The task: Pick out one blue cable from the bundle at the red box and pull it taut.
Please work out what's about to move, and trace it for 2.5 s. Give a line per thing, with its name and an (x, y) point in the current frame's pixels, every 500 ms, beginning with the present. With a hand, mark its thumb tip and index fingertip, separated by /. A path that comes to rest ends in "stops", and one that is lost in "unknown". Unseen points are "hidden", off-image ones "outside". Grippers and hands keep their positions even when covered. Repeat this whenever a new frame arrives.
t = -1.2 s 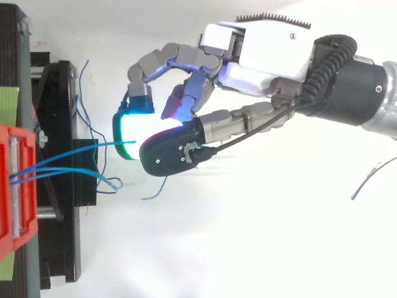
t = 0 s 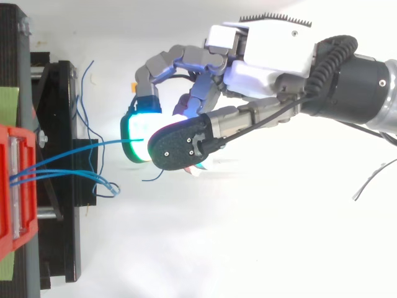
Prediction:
blue cable: (98, 145) (112, 147) (127, 149) (135, 151) stops
robot hand: (152, 151)/(144, 155) (182, 150)/(172, 153) (212, 149)/(200, 151) (230, 148)/(217, 150) stops

